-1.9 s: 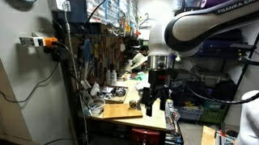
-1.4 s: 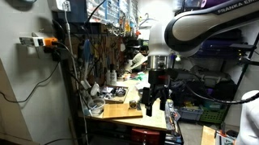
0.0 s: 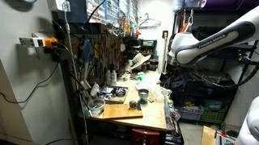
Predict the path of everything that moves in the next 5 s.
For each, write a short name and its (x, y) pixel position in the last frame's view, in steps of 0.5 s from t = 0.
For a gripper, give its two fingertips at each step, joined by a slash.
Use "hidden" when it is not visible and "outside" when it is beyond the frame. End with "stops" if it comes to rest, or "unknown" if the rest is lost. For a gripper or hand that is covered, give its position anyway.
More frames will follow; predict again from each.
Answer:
clear plastic bag: (152, 89) (152, 89) (152, 89) (152, 89) (152, 89) (152, 89) (152, 89) (152, 89) (150, 87) (146, 83) (143, 79)
gripper: (171, 82)/(162, 85) (170, 82)/(161, 85) (169, 83)/(161, 86) (166, 85)/(158, 88) (163, 90)/(157, 93) (161, 91)/(155, 94) (160, 91)/(154, 94) (157, 94)/(152, 97) (154, 94)/(152, 95) (148, 88)/(148, 88) (143, 73)/(143, 73)

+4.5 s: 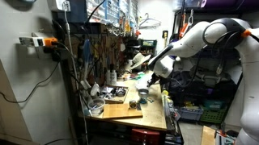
clear plastic bag: (145, 83) (143, 79) (141, 78) (141, 80) stops
gripper: (148, 87)/(148, 87) (142, 72)/(142, 72) (140, 70)/(140, 70) (139, 82)/(139, 82) (139, 82)/(138, 82) (140, 82)/(137, 84) (143, 76)/(139, 81) (147, 78)/(146, 83) (150, 75)/(151, 80) (148, 74)/(149, 79) (142, 77)/(144, 83)

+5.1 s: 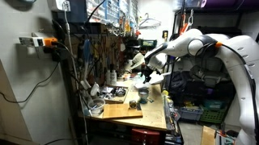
clear plastic bag: (142, 81) (141, 82) (141, 83) (140, 83) (140, 82) (139, 79) (135, 73) (133, 69) (132, 66) (135, 69) (138, 73)
gripper: (141, 78)/(144, 84) (138, 82)/(142, 87) (137, 83)/(142, 88) (137, 83)/(140, 86) (138, 82)/(138, 82) (137, 73)/(137, 73) (134, 62)/(134, 63) (133, 57)/(133, 57) (132, 55)/(132, 56) (135, 52)/(135, 52) (138, 61)/(138, 62)

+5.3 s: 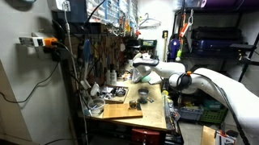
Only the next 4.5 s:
gripper: (137, 60)/(137, 60) (137, 65)/(136, 68) (138, 66)/(137, 72) (139, 68)/(139, 73) (144, 67)/(144, 71) (148, 66)/(146, 69) (151, 69)/(150, 72) (153, 70)/(152, 73) (156, 69)/(154, 72) (161, 67)/(156, 70)

